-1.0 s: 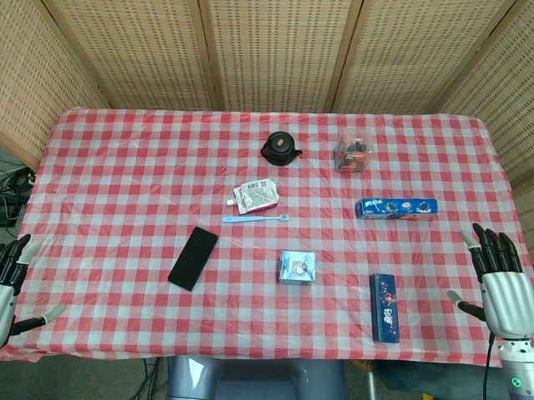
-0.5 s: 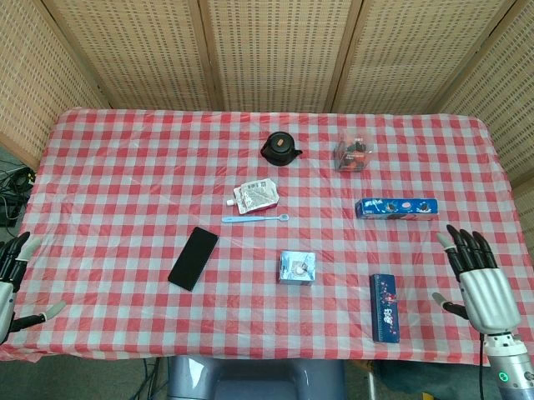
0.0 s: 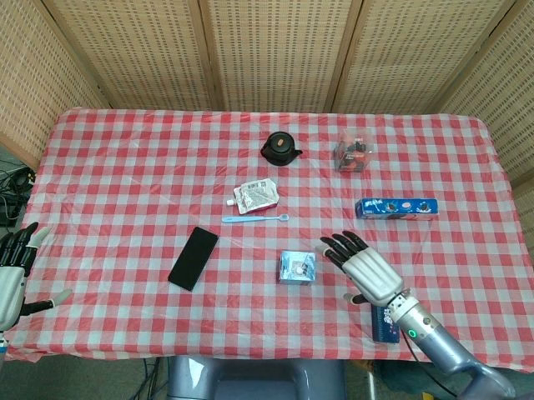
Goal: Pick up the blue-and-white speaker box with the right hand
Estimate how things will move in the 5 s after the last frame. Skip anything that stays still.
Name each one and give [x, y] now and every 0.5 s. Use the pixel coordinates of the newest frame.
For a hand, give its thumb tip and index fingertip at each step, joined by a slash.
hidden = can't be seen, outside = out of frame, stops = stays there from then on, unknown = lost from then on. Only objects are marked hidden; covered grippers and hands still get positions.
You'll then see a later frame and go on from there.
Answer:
blue-and-white speaker box: [297, 267] [297, 267] [296, 268] [288, 272] [288, 305] [289, 283] [290, 281] [290, 281] [284, 275] [279, 273] [286, 285]
right robot hand: [345, 296]/[315, 244] [314, 294]/[284, 252] [307, 288]/[281, 250] [292, 288]/[278, 248] [293, 312]/[279, 278] [300, 300]/[280, 246] [298, 291]/[271, 236] [298, 304]/[268, 262] [290, 294]/[269, 260] [283, 288]/[270, 254] [286, 291]/[279, 261]

